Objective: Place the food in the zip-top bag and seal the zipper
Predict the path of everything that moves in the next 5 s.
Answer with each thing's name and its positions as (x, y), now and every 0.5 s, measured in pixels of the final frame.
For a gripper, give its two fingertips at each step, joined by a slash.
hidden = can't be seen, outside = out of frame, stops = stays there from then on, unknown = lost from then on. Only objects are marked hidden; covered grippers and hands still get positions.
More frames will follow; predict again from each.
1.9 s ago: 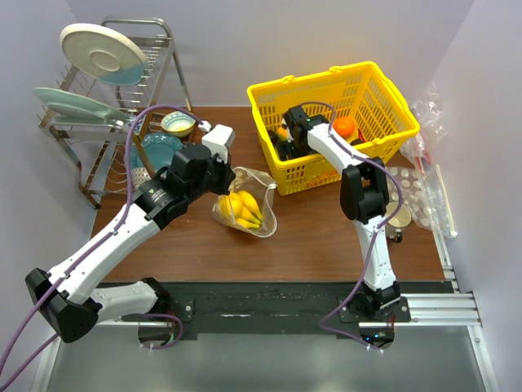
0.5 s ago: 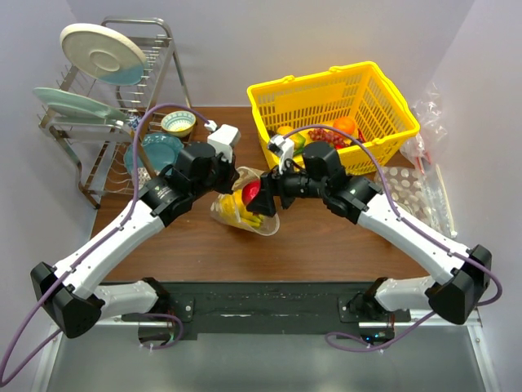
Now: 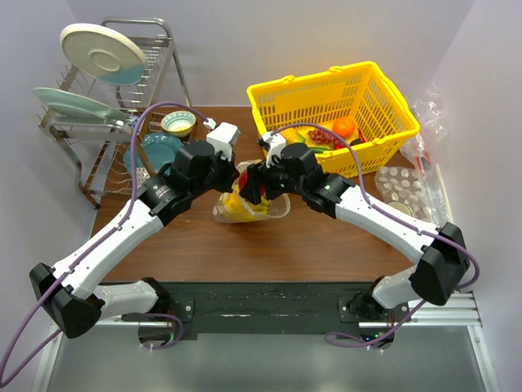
clear dotted zip-top bag: (248, 198) (246, 194) (246, 199) (238, 202) (242, 201) (238, 202) (245, 202) (246, 198) (248, 194) (249, 194) (246, 201)
yellow banana bunch: (247, 204) (246, 198) (243, 206) (235, 211) (240, 210) (234, 209) (243, 213) (246, 209) (249, 206) stops
yellow lemon: (233, 204) (235, 202) (230, 203) (224, 203) (226, 203) (220, 202) (230, 204) (231, 203) (232, 202) (231, 206) (224, 213)
red apple: (250, 183) (252, 174) (250, 179) (250, 185) (251, 190) (246, 189) (256, 195) (258, 192) (260, 190) (256, 187) (248, 191)
robot's left gripper: (238, 173)/(238, 173) (237, 173)/(237, 173) (233, 171)/(233, 171) (233, 170)/(233, 170) (234, 170)/(234, 170) (234, 170)/(234, 170) (234, 170)/(234, 170) (236, 169)/(236, 169) (236, 170)/(236, 170) (230, 168)/(230, 168) (228, 179)/(228, 179)
robot's right gripper: (242, 193)/(260, 182) (233, 172)/(256, 167) (245, 175)/(268, 170) (273, 212)/(294, 207) (273, 214)/(291, 207) (267, 225)/(278, 222) (275, 213)/(288, 207) (265, 229)/(276, 224) (270, 210)/(270, 209) (277, 194)/(277, 194) (265, 204)/(277, 200)

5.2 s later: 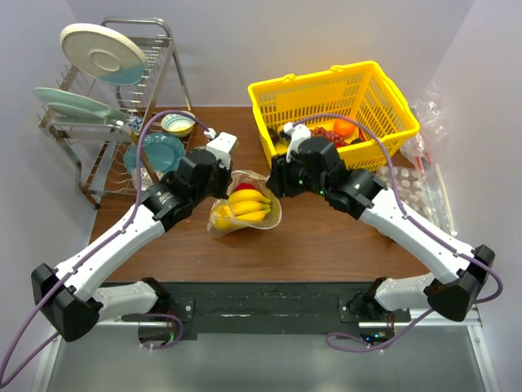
orange-green mango: (290, 136) (290, 136) (290, 136) (290, 136) (290, 134) (291, 135) (297, 96) (286, 136) (258, 192) (251, 205) (245, 206)
robot's right gripper: (268, 184)/(279, 179) (303, 107)/(313, 106) (302, 122)/(322, 119) (291, 139)/(310, 130) (287, 137)/(303, 128) (287, 142)/(297, 137) (296, 107)/(309, 101) (284, 144)/(296, 138) (260, 221)/(269, 213) (246, 206)/(257, 201) (238, 188)/(259, 179)

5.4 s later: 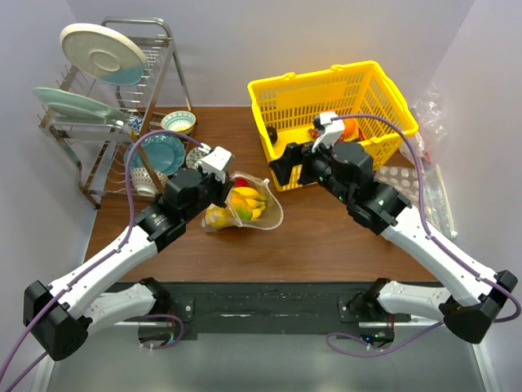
carrot with green leaves: hidden hidden (342, 146) (342, 146) (342, 146) hidden hidden hidden (320, 125) (318, 114) (289, 158)
robot's right gripper: (271, 162)/(299, 154) (282, 132)/(313, 128) (305, 114)/(334, 117) (317, 122)/(345, 131) (336, 128)/(363, 137) (324, 154)/(348, 161) (321, 162)/(342, 171) (322, 163)/(332, 168) (324, 113)/(335, 119) (321, 93)/(332, 97) (288, 133)/(298, 130)

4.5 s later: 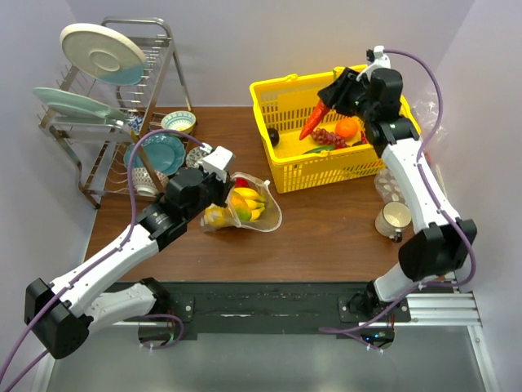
clear dotted zip-top bag: (244, 204) (244, 204) (245, 204) (256, 203) (254, 197) (252, 193) (250, 188) (249, 187) (248, 191) (252, 188) (255, 190)
yellow banana bunch: (244, 204) (244, 204) (245, 204) (263, 206) (259, 200) (258, 198) (254, 193) (253, 191) (251, 192) (254, 189) (259, 195)
yellow lemon: (216, 216) (216, 216) (218, 215) (234, 215) (228, 203) (230, 198) (228, 194) (228, 198) (224, 195) (229, 195) (233, 200)
red apple: (240, 187) (240, 187) (241, 186) (256, 188) (257, 181) (259, 177) (257, 175) (257, 176) (254, 178) (255, 171) (259, 176)
orange-green mango: (241, 207) (241, 207) (242, 207) (253, 202) (248, 200) (248, 196) (246, 193) (248, 194) (242, 203) (251, 196) (254, 201)
carrot with green leaves: (318, 114) (289, 158) (269, 188) (268, 188) (265, 189) (261, 186) (260, 187) (269, 193) (268, 201) (272, 181) (263, 168)
robot's left gripper: (234, 181)/(234, 181) (234, 180)/(234, 180) (239, 180)/(239, 180) (246, 172)/(246, 172) (254, 162)/(254, 162) (254, 154)/(254, 154) (247, 150)/(247, 150) (245, 150)/(245, 150) (244, 152)/(244, 152) (246, 153)/(246, 153) (253, 155)/(253, 155)
robot's right gripper: (321, 93)/(332, 96) (286, 137)/(296, 134) (264, 168)/(274, 163) (262, 167)/(273, 161) (257, 173)/(268, 166) (255, 174)/(267, 168) (254, 181)/(268, 174) (264, 190)/(275, 184) (262, 202)/(272, 195) (269, 172)/(282, 166) (255, 167)/(268, 159)

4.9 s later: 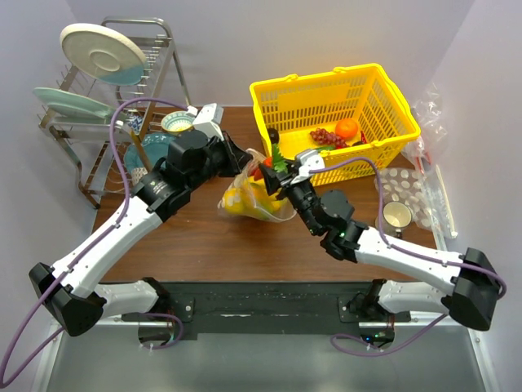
clear dotted zip-top bag: (256, 190) (250, 189) (253, 188) (251, 189) (252, 191) (257, 197) (254, 203) (231, 191) (256, 207) (243, 210) (241, 213)
yellow banana bunch: (260, 195) (254, 194) (255, 194) (257, 196) (256, 200) (260, 202) (259, 211) (237, 192) (270, 215) (251, 210) (247, 211)
yellow lemon: (234, 201) (230, 195) (231, 195) (231, 197) (229, 197) (244, 224) (242, 229) (209, 202) (255, 233) (227, 226) (224, 226)
red apple: (259, 176) hidden hidden hidden hidden hidden hidden hidden (291, 211) hidden hidden
orange-green mango: (255, 201) (250, 200) (252, 200) (255, 201) (254, 207) (258, 208) (250, 212) (233, 202) (248, 216) (241, 219) (241, 221)
carrot with green leaves: (265, 166) (255, 178) (256, 176) (254, 177) (254, 180) (250, 194) (250, 192) (230, 179) hidden (237, 204) (238, 206)
robot's left gripper: (251, 155)/(251, 155) (256, 155)/(256, 155) (254, 151)/(254, 151) (251, 153)/(251, 153) (251, 155)/(251, 155) (245, 173)/(245, 173) (248, 181)/(248, 181) (235, 163)/(235, 163) (237, 180)/(237, 180) (249, 192)/(249, 192) (252, 194)/(252, 194)
robot's right gripper: (261, 164)/(274, 157) (244, 178)/(255, 168) (247, 179)/(265, 165) (270, 197)/(284, 188) (283, 216)/(292, 211) (277, 193)/(277, 193) (265, 188)/(265, 188) (261, 191)/(261, 191) (253, 180)/(253, 180) (262, 201)/(262, 201) (260, 201)/(260, 201)

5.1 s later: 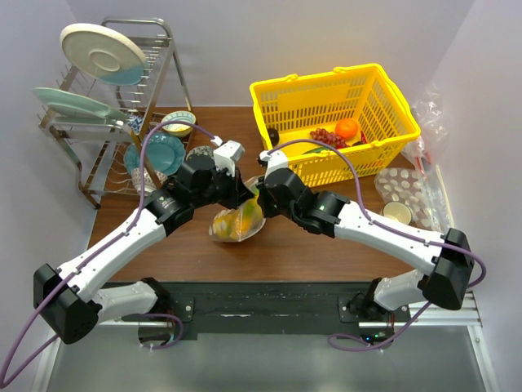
clear dotted zip-top bag: (241, 213) (241, 214) (242, 214) (247, 207) stops
orange-green mango: (241, 221) (243, 221) (244, 221) (246, 215) (249, 213) stops
green cucumber: (319, 151) (319, 151) (319, 151) hidden (319, 151) (319, 151) (319, 151) (319, 150) (322, 145) (320, 107) (301, 116)
robot's left gripper: (252, 194)/(252, 194) (253, 194)/(253, 194) (249, 193)/(249, 193) (238, 183)/(238, 183) (241, 183)/(241, 183) (244, 183)/(244, 183) (244, 184)/(244, 184) (242, 182)/(242, 182) stops
robot's right gripper: (260, 200)/(260, 199) (260, 197)/(260, 197) (261, 197)/(262, 197) (282, 168)/(292, 165) (321, 106)/(332, 107) (320, 126)/(331, 130) (317, 142)/(329, 149) (323, 145)/(332, 152) (327, 138)/(332, 143) (330, 76)/(336, 81) (308, 84)/(312, 84)

